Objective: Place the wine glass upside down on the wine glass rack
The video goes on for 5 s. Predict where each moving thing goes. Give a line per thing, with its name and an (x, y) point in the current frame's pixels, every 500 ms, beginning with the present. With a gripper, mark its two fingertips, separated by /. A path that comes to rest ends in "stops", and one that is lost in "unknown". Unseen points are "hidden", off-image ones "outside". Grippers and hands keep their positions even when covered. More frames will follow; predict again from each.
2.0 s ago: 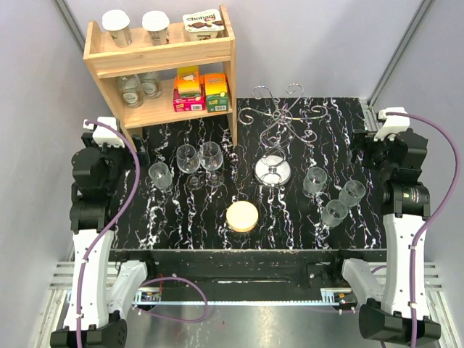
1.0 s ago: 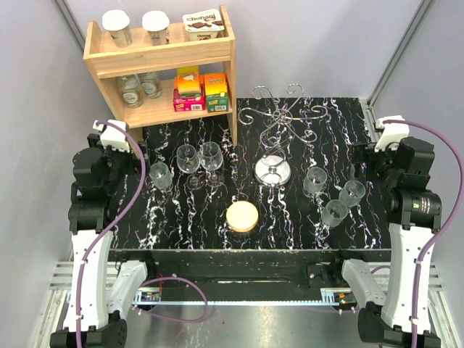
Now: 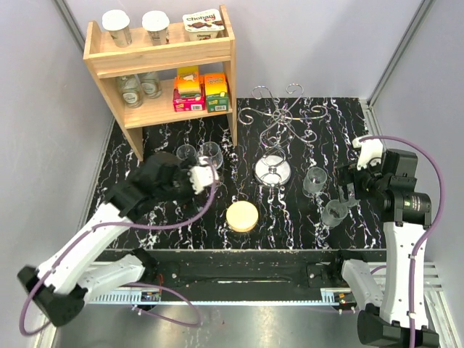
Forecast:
round yellow sponge: (242, 216) (242, 216) (242, 216) hidden hidden (202, 196) (166, 195) (138, 189) (121, 183) (114, 180) (114, 180)
robot's left gripper: (197, 180)/(208, 206) (231, 201)/(230, 228) (244, 209)/(239, 235) (242, 213)/(240, 227) (237, 219)/(236, 220) (204, 205)/(204, 206) (158, 199)/(159, 200) (136, 195)/(137, 195) (116, 194)/(117, 194) (111, 177)/(123, 179) (105, 162)/(127, 168)
robot's right gripper: (337, 188)/(365, 179) (336, 188)/(364, 179) (335, 189)/(362, 181) (334, 191)/(360, 183) (334, 191)/(360, 183) (333, 188)/(359, 180) (331, 183)/(357, 175) (331, 173)/(357, 166) (337, 171)/(366, 166) (339, 173)/(367, 168) (324, 174)/(348, 165)

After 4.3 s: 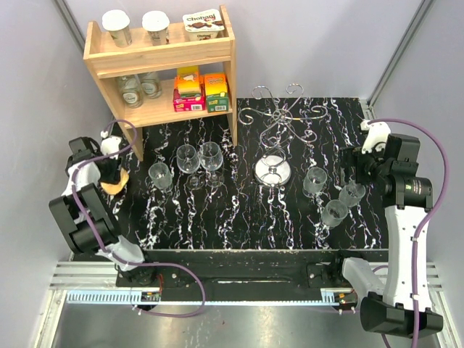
chrome wine glass rack: (278, 136) (278, 136) (278, 136) (278, 136) (278, 136) (278, 136) (277, 137) (277, 138) (278, 144) (275, 151) (270, 158)
robot's left gripper: (110, 177)/(120, 180) (109, 171)/(130, 177) (100, 139)/(127, 148) (108, 141)/(134, 150) (109, 142)/(135, 151) (110, 143)/(135, 152) (110, 143)/(135, 152) (109, 143)/(134, 152) (111, 142)/(136, 152) stops
robot's right gripper: (339, 172)/(367, 167) (330, 176)/(356, 169) (307, 180)/(323, 170) (297, 157)/(308, 145) (293, 143)/(297, 135) (283, 144)/(286, 136) (277, 144)/(278, 140) (277, 144)/(278, 141) (278, 150)/(279, 148) (273, 161)/(273, 158) (269, 168)/(270, 165)

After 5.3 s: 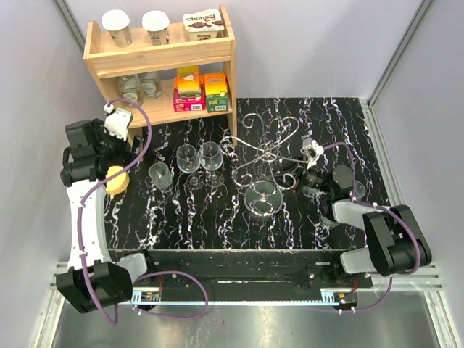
robot's left gripper: (113, 142)/(139, 152) (113, 142)/(139, 153) (112, 142)/(138, 152) (111, 142)/(138, 152) (111, 142)/(138, 152) (109, 140)/(137, 150) (108, 135)/(136, 145) (112, 136)/(141, 146) (114, 135)/(142, 144) (115, 132)/(143, 141) (117, 132)/(144, 141)
robot's right gripper: (266, 178)/(266, 174) (264, 181)/(264, 177) (264, 185)/(265, 179) (266, 189)/(269, 177) (269, 191)/(274, 174) (274, 189)/(280, 172) (289, 178)/(298, 163) (306, 157)/(322, 146) (320, 150)/(341, 143) (335, 157)/(360, 151) (345, 174)/(367, 170)

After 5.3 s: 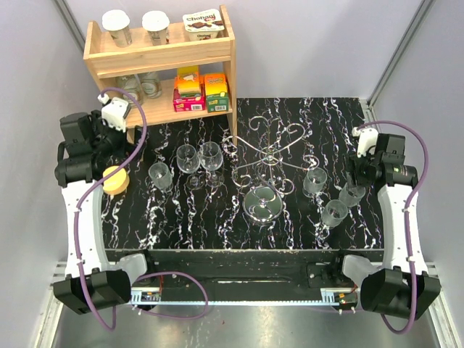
ribbed wine glass: (352, 194) (352, 194) (352, 194) (352, 194) (352, 194) (365, 154) (362, 107) (346, 78) (331, 76) (323, 74) (333, 42)
robot's left gripper: (119, 133)/(146, 143) (122, 136)/(149, 148) (123, 136)/(149, 148) (122, 137)/(148, 149) (123, 139)/(150, 151) (133, 124)/(158, 136) (163, 97)/(184, 116) (217, 79)/(228, 100) (258, 78)/(263, 101) (272, 73)/(267, 94) (289, 46)/(284, 78)
robot's right gripper: (350, 180)/(370, 176) (359, 190)/(376, 187) (355, 193)/(366, 192) (356, 193)/(360, 192) (360, 192)/(362, 192) (385, 153)/(386, 153) (381, 99)/(382, 99) (357, 77)/(357, 76) (337, 69)/(337, 68) (328, 69)/(328, 69) (334, 35)/(333, 34)

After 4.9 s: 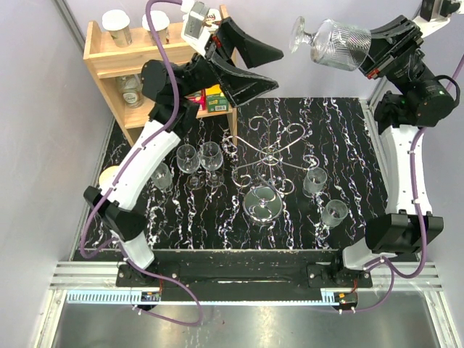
ribbed wine glass: (333, 43) (339, 31) (339, 32) (340, 33) (336, 35) (325, 40) (319, 52) (316, 55) (315, 61) (313, 67) (310, 79)
robot's left gripper: (282, 52)/(277, 80) (310, 33)/(315, 70) (316, 19)/(326, 60) (319, 9)/(332, 51) (301, 1)/(311, 41) (302, 19)/(305, 61) (277, 17)/(279, 62) (281, 26)/(284, 70) (284, 33)/(286, 74) (289, 42)/(289, 74) (288, 62)/(288, 86)
robot's right gripper: (335, 37)/(334, 36) (338, 27)/(337, 26) (337, 29)/(336, 29) (337, 31)/(336, 30) (337, 33)/(336, 32) (326, 39)/(325, 38) (321, 49)/(320, 49) (318, 53)/(317, 52) (317, 57)/(317, 56) (316, 59)/(315, 59) (311, 78)/(310, 78)

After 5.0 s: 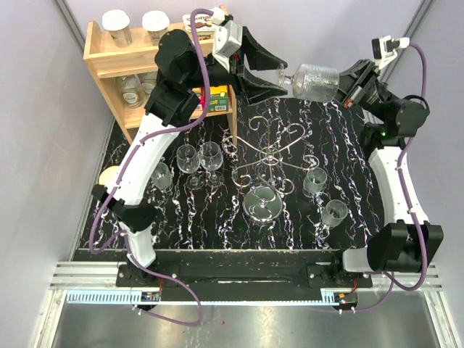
ribbed wine glass: (310, 82) (300, 105) (297, 118) (297, 122) (280, 120) (268, 124) (264, 125) (266, 123) (270, 120) stops
robot's left gripper: (287, 66)/(288, 89) (282, 97)/(282, 117) (281, 100)/(282, 120) (278, 106)/(279, 126) (265, 101)/(266, 123) (260, 102)/(261, 124) (259, 103)/(260, 124) (263, 101)/(264, 121) (266, 97)/(267, 117) (271, 100)/(272, 120) (271, 100)/(272, 120)
robot's right gripper: (310, 81)/(309, 81) (300, 112)/(300, 111) (292, 122)/(290, 120) (290, 129)/(287, 127) (290, 131)/(287, 128) (291, 129)/(290, 125) (295, 127)/(296, 121) (290, 127)/(289, 105) (273, 140)/(270, 118) (265, 144)/(264, 124) (265, 144)/(265, 123)

